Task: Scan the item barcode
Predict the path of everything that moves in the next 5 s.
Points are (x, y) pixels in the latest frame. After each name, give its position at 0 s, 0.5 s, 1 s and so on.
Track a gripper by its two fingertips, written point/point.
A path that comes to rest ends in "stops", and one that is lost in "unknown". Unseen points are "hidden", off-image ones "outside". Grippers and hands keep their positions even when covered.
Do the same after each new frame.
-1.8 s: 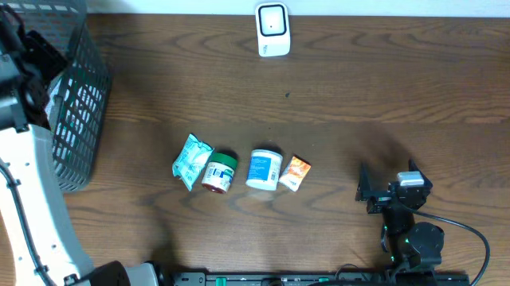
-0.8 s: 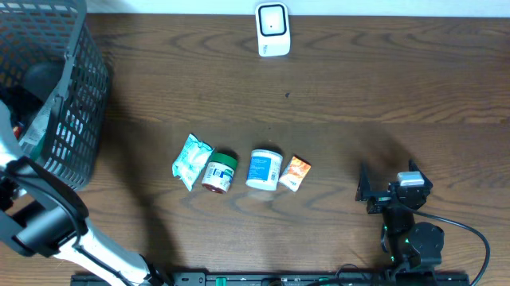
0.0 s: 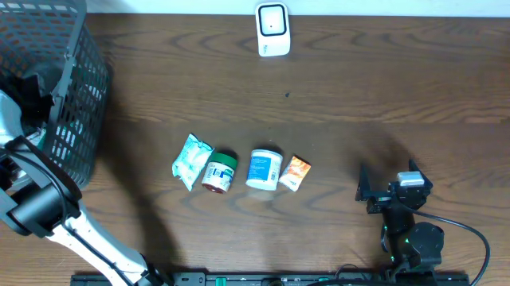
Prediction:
green 3M package: (54, 119) (54, 119) (56, 118) (58, 118) (59, 118) (59, 118) (59, 116) (60, 113) (17, 77) (94, 64) (154, 85)
robot's left gripper: (35, 110)/(70, 100) (24, 103)/(61, 96) (49, 110)/(63, 108) (45, 110)/(75, 103) (49, 117)/(81, 112) (28, 104)/(64, 97) (44, 118)/(77, 110) (65, 109)/(66, 108) outside (46, 42)/(48, 41) (168, 71)/(169, 71)

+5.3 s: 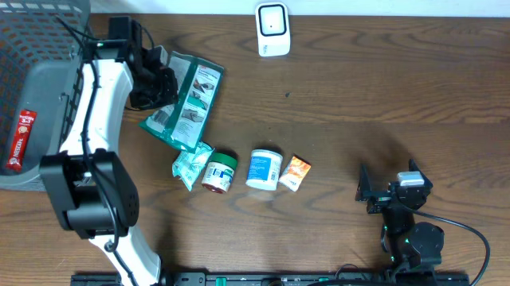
green 3M package: (183, 102) (189, 104) (195, 106) stops
red coffee stick sachet: (21, 140) (21, 140) (21, 140) (21, 140) (21, 140) (21, 140) (24, 140) (30, 133) (40, 91) (74, 53) (182, 114)
robot's left gripper: (177, 85)/(178, 85) (182, 89)/(184, 88) (173, 97)/(195, 93) (9, 3)/outside outside/(2, 83) (7, 136)/(41, 123) (6, 134)/(38, 121) (28, 124)/(31, 123) outside (75, 40)/(77, 39) (195, 114)/(197, 114)

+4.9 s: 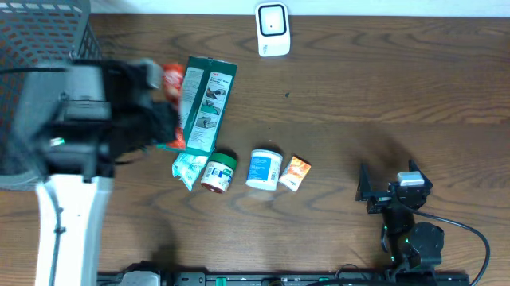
red coffee stick sachet: (174, 106) (218, 145) (217, 165) (211, 170) (204, 169) (198, 168) (198, 174) (199, 179) stops
robot's left gripper: (180, 101)/(182, 101) (224, 142)/(226, 142) (225, 157)/(227, 157) (222, 169)/(224, 170) (223, 166)/(227, 166) (213, 149)/(242, 151) (141, 67)/(180, 62) (110, 67)/(150, 57) stops

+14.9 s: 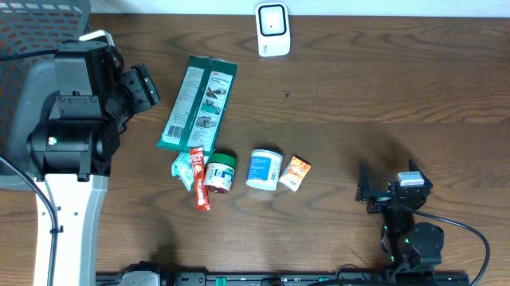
robot's right gripper: (364, 165)/(407, 162) (364, 165)/(407, 162) (361, 166)/(404, 161) (360, 164)/(404, 153) (355, 123)/(398, 117) (351, 124)/(351, 124) (331, 151)/(357, 153) (331, 166)/(354, 169) (337, 164)/(361, 168) (337, 170)/(359, 174) (338, 168)/(362, 172)

